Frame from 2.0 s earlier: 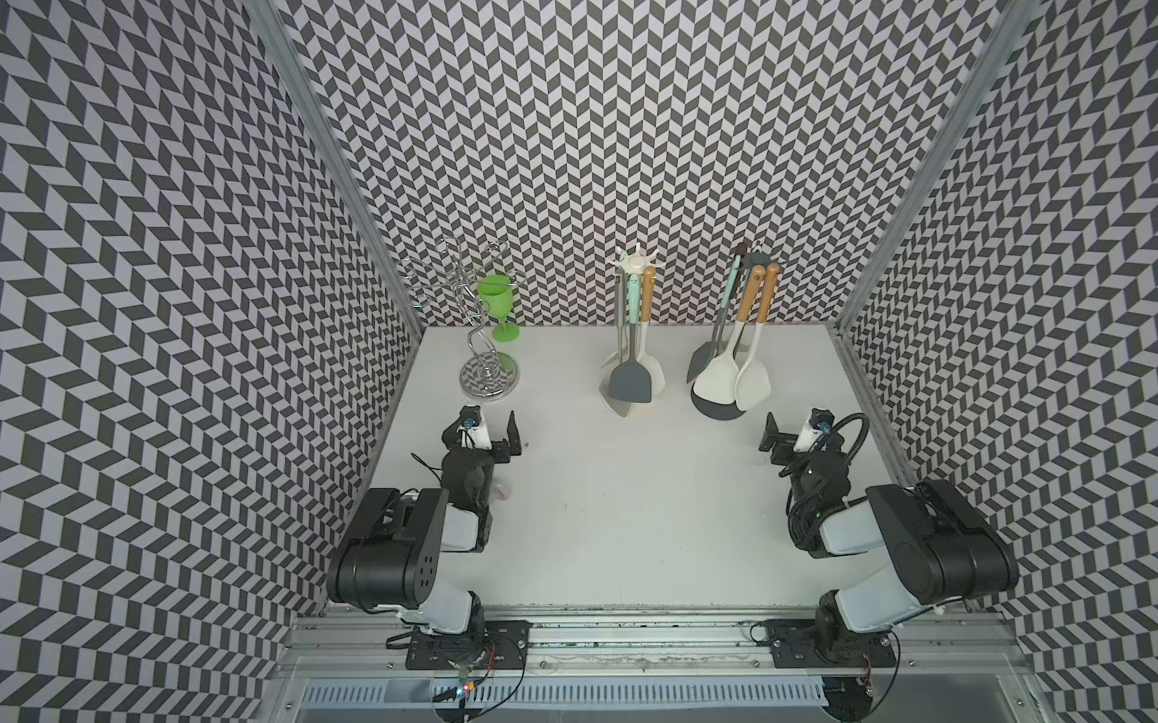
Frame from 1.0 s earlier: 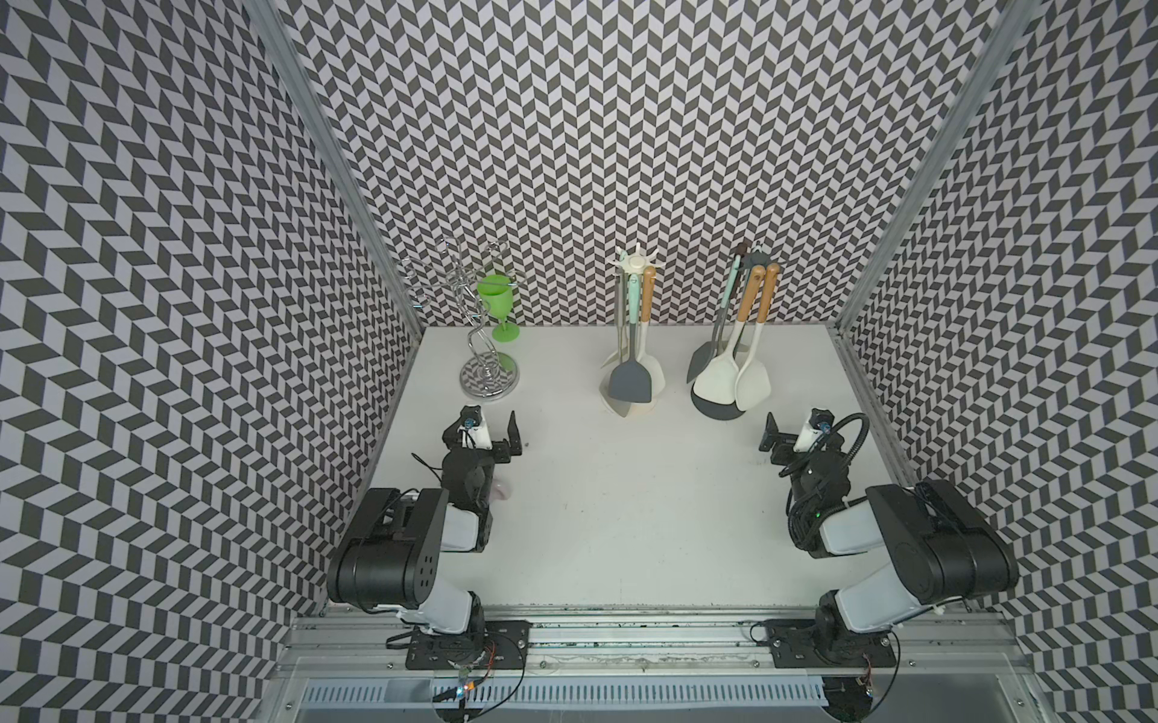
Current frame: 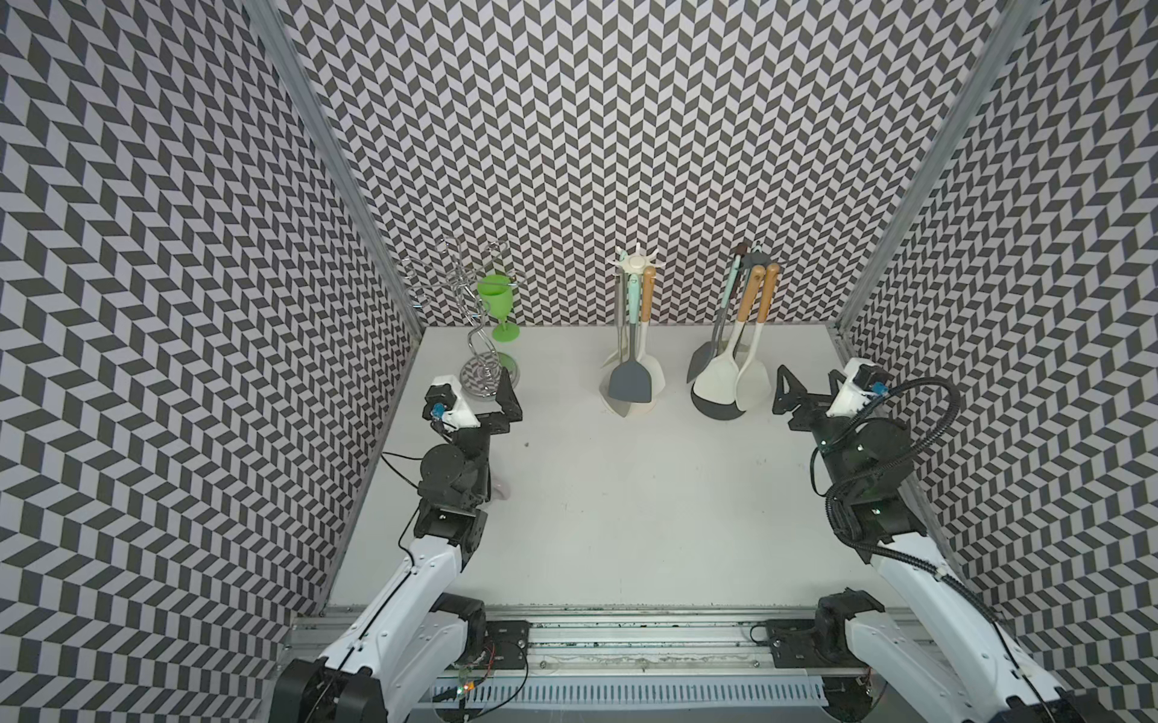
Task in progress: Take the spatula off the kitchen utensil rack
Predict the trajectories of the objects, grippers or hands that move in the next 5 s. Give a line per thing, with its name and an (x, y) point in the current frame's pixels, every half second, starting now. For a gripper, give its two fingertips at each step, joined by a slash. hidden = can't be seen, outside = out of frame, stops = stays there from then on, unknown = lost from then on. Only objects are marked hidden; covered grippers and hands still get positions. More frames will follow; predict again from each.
cream spatula with wooden handle: (756, 345) (756, 345) (756, 345) (756, 345) (756, 345) (755, 345) (752, 346) (758, 349) (774, 354) (760, 373) (697, 415)
robot's left gripper: (455, 376)/(507, 370) (511, 408)/(551, 419) (512, 435)/(547, 437) (555, 440)/(587, 447) (598, 441)/(633, 457) (600, 441)/(634, 459) (600, 438)/(635, 457) (596, 435)/(633, 455) (595, 436)/(632, 455) (593, 432)/(631, 453) (581, 425)/(620, 449)
robot's right gripper: (783, 367)/(829, 372) (767, 404)/(804, 407) (746, 408)/(779, 408) (740, 395)/(768, 395) (758, 329)/(784, 328) (752, 323)/(770, 321) (750, 321)/(756, 320) (758, 325)/(764, 324) (770, 330)/(777, 330) (779, 334)/(787, 334) (676, 398)/(682, 393)

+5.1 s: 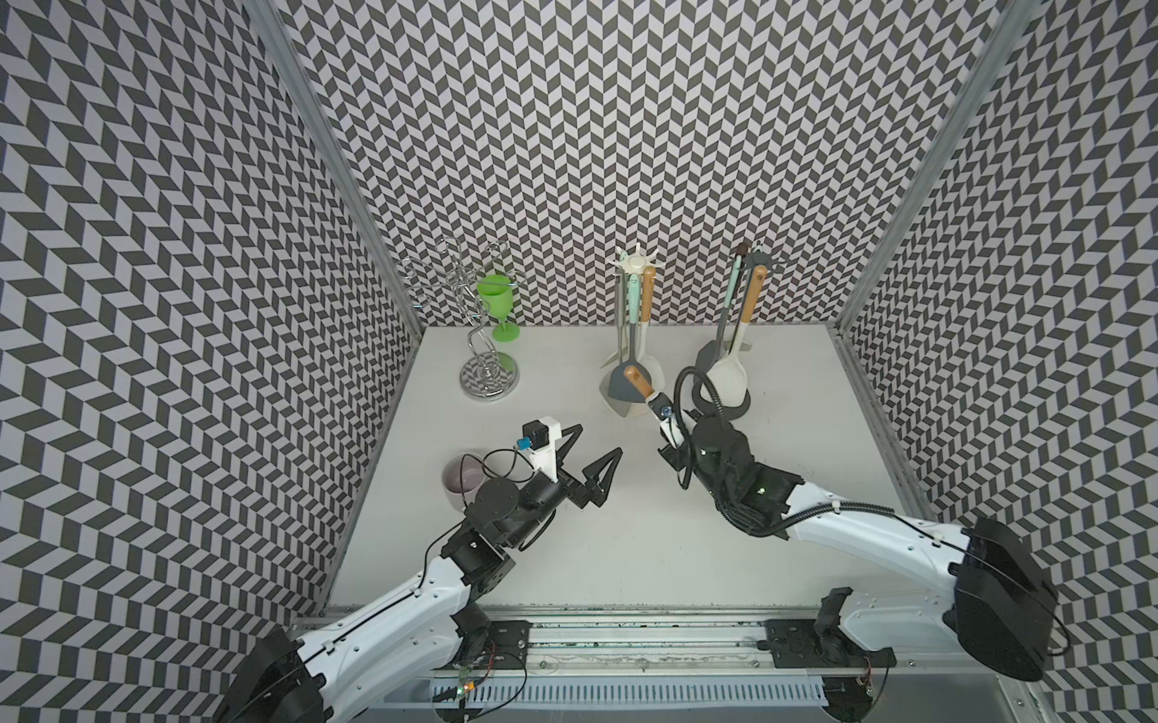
cream spatula with wooden handle: (684, 423) (662, 455) (659, 461) (651, 467) (648, 472) (640, 465) (640, 463) (640, 462) (646, 450) (691, 425) (787, 403)
robot's left gripper: (583, 428)/(621, 451) (579, 424)/(606, 438) (593, 432)/(607, 441) (599, 437)/(603, 439) (588, 440)/(592, 442) (582, 444)/(587, 447) (588, 446)/(593, 450) (587, 447)/(593, 451) (589, 448)/(595, 453) (594, 449)/(600, 454) (592, 441)/(621, 464)
robot's right gripper: (663, 410)/(669, 406) (637, 444)/(642, 438) (631, 453)/(635, 448) (626, 461)/(631, 452) (622, 463)/(666, 433) (640, 462)/(657, 474) (613, 454)/(614, 480) (610, 444)/(609, 462) (605, 442)/(604, 461) (613, 442)/(612, 448) (717, 411)/(718, 415)

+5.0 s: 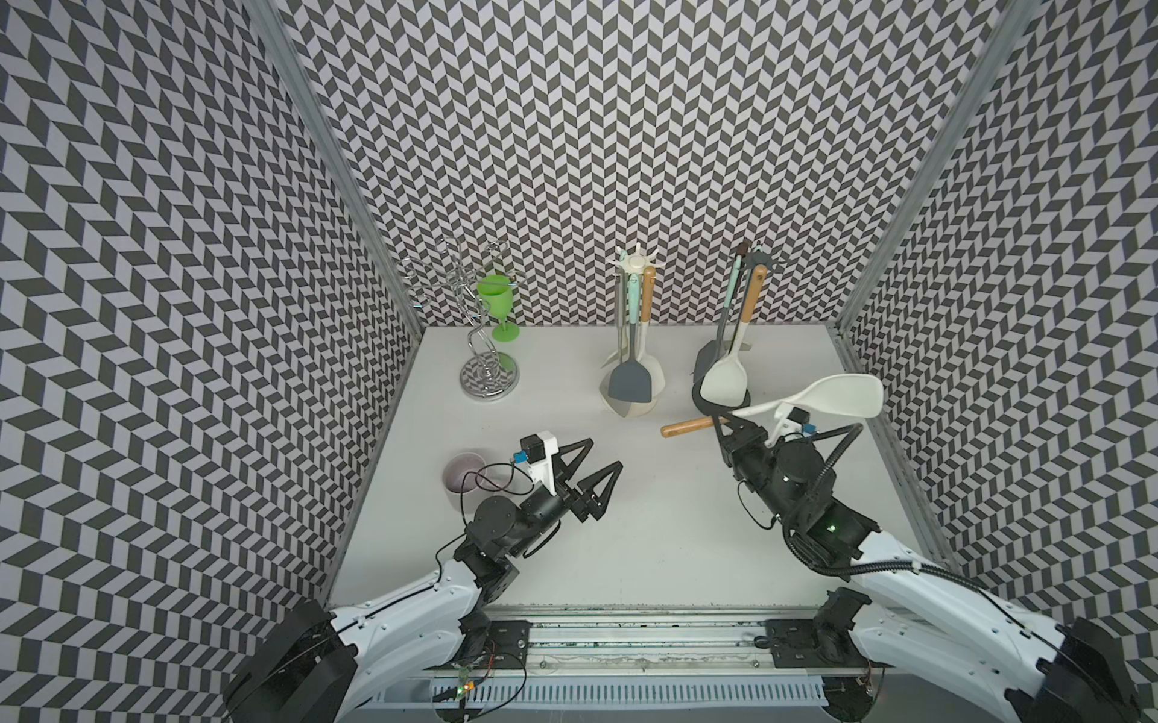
cream spatula with wooden handle: (787, 403) (829, 351) (805, 389) (832, 427) (838, 430) stops
robot's left gripper: (592, 441)/(621, 464) (589, 433)/(625, 450) (586, 436)/(623, 449) (580, 431)/(618, 445) (579, 431)/(617, 445) (579, 433)/(617, 446) (578, 433)/(616, 447) (575, 434)/(612, 450) (569, 431)/(607, 448) (591, 440)/(628, 459) (610, 442)/(644, 464)
robot's right gripper: (717, 411)/(718, 415) (779, 389)/(785, 392) (808, 432)/(814, 432) (844, 467)/(851, 466) (849, 472)/(855, 471) (847, 470)/(862, 468) (830, 449)/(879, 448) (846, 388)/(901, 406) (810, 396)/(843, 413) (748, 375)/(769, 375) (743, 333)/(762, 330)

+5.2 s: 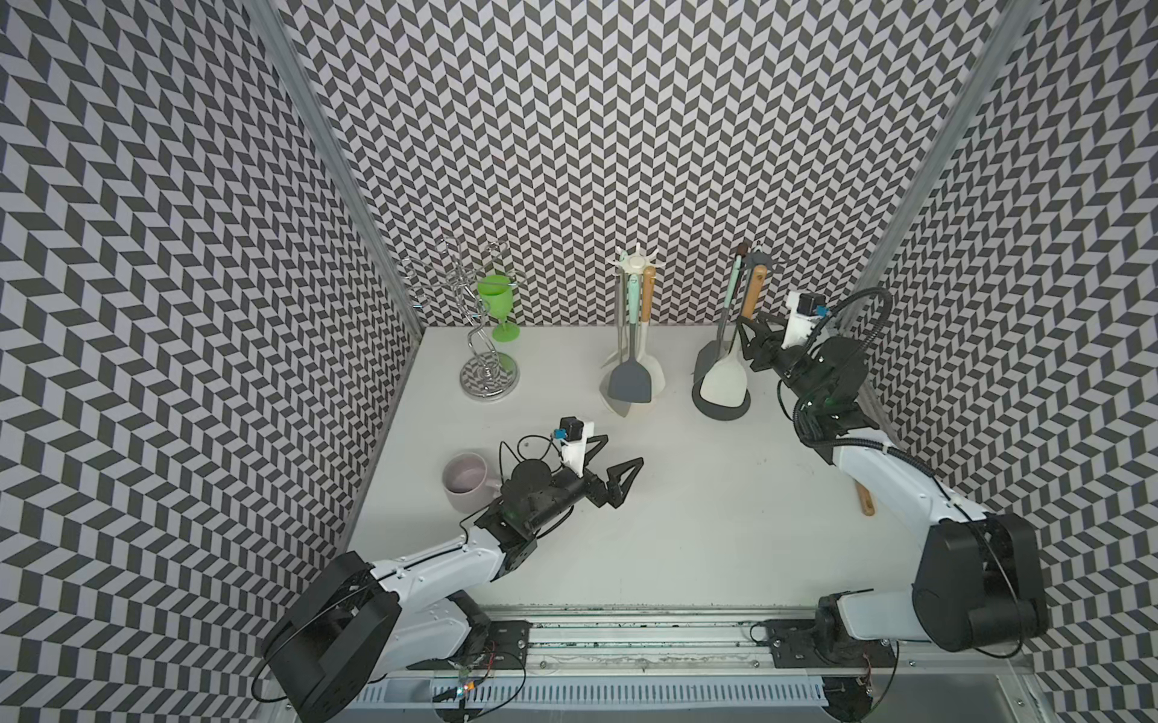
cream spatula with wooden handle: (735, 345) (736, 343) (728, 348) (725, 357) (715, 379) (694, 411) (686, 430) (697, 428) (696, 421) (637, 403) (631, 423)
robot's left gripper: (610, 439)/(643, 462) (607, 435)/(641, 459) (604, 431)/(638, 458) (603, 434)/(637, 460) (600, 433)/(635, 459) (589, 430)/(630, 456) (632, 411)/(676, 442) (683, 410)/(695, 424) (694, 415)/(699, 422) (634, 400)/(640, 406) (625, 417)/(630, 423)
robot's right gripper: (741, 316)/(759, 313) (735, 308)/(750, 305) (725, 311)/(731, 310) (732, 322)/(738, 320) (727, 350)/(733, 348) (686, 386)/(690, 383) (698, 391)/(701, 390) (715, 396)/(718, 396) (718, 397)/(721, 398) (712, 379)/(740, 370) (695, 368)/(724, 340)

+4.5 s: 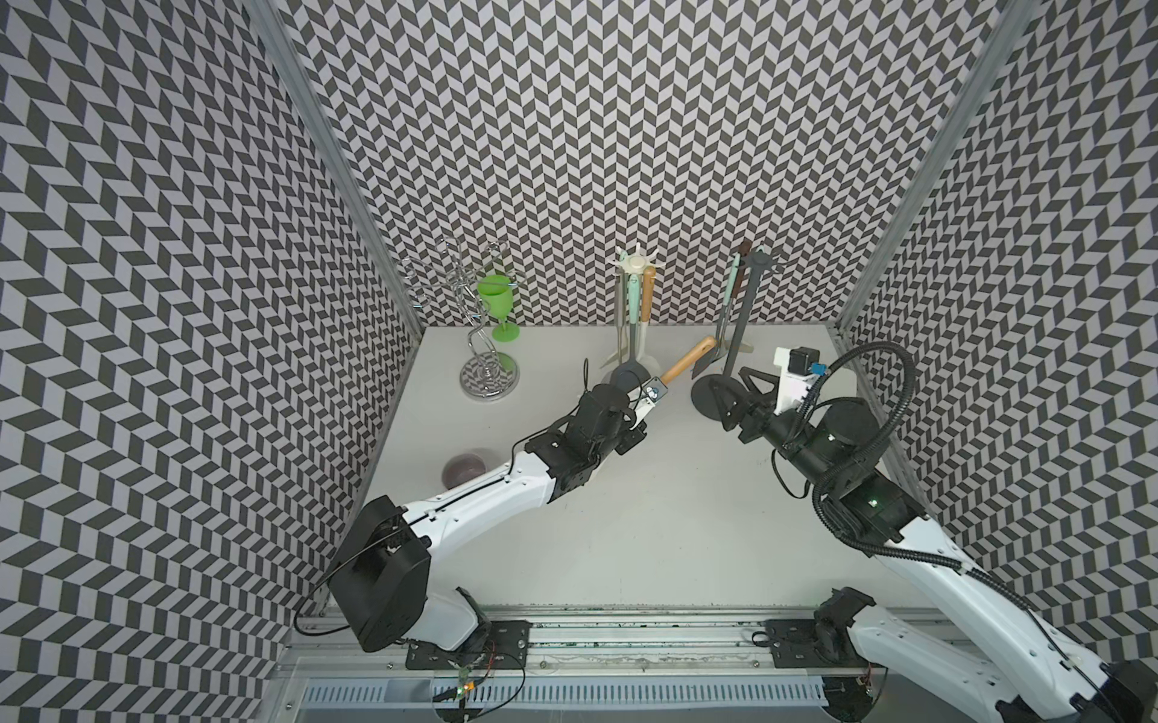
cream spatula with wooden handle: (637, 403) (631, 423) (640, 430) (639, 439) (628, 439) (619, 450) (622, 446) (625, 453) (609, 479) (613, 490) (665, 478)
robot's left gripper: (634, 400)/(640, 406) (625, 417)/(630, 423) (634, 426)/(639, 433) (634, 431)/(638, 437) (622, 433)/(626, 440) (620, 439)/(626, 450) (603, 381)/(643, 416) (558, 368)/(612, 380) (550, 430)/(595, 436) stops
robot's right gripper: (712, 379)/(740, 370) (695, 368)/(724, 340) (687, 393)/(696, 353) (697, 401)/(692, 364) (695, 398)/(692, 389) (701, 421)/(699, 413) (702, 443)/(703, 434) (701, 485)/(704, 476) (664, 508)/(667, 500) (658, 566)/(665, 561) (694, 562)/(701, 560)

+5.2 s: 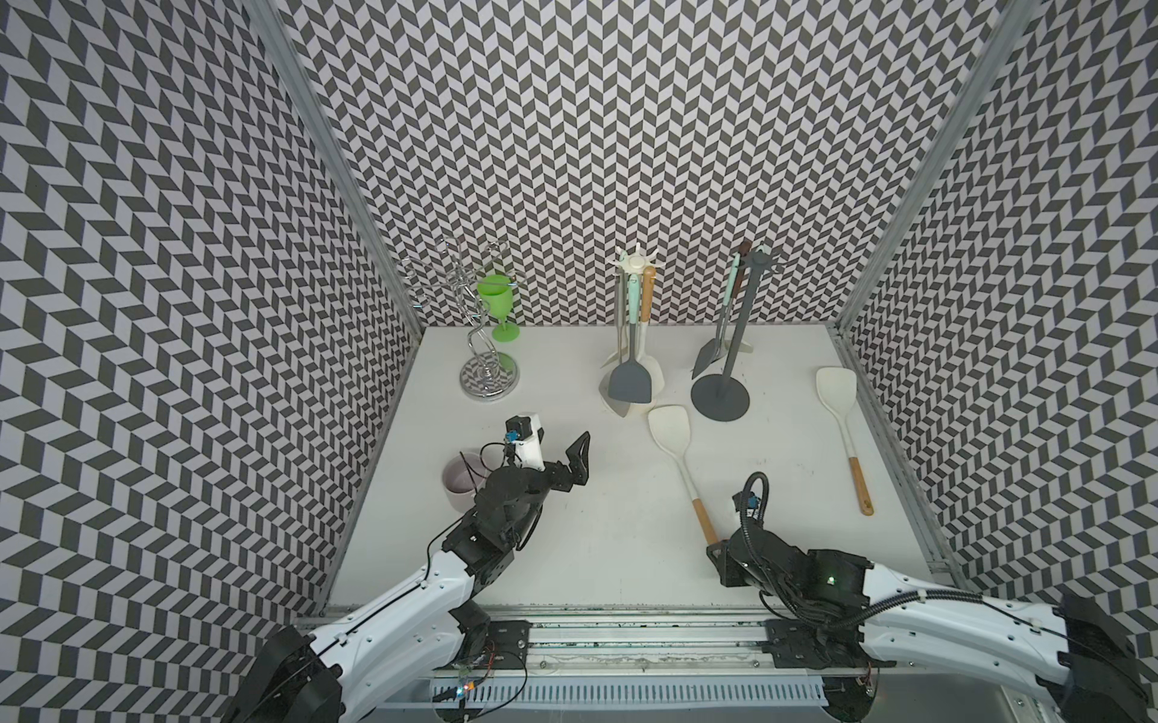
cream spatula with wooden handle: (686, 474) (698, 472) (698, 472) (698, 472) (697, 472) (712, 472) (755, 467) (787, 449) (818, 439) stops
robot's left gripper: (543, 430)/(588, 435) (545, 430)/(589, 435) (565, 436)/(605, 444) (572, 435)/(610, 441) (572, 434)/(610, 440) (566, 428)/(604, 435) (560, 430)/(599, 437) stops
robot's right gripper: (711, 549)/(718, 548) (716, 532)/(739, 535) (693, 470)/(736, 475) (691, 451)/(722, 447) (691, 466)/(702, 464) (709, 468)/(713, 467) (751, 459)/(756, 459) (787, 441)/(791, 441) (816, 432)/(820, 432) (818, 441)/(823, 441) (816, 440)/(825, 440)

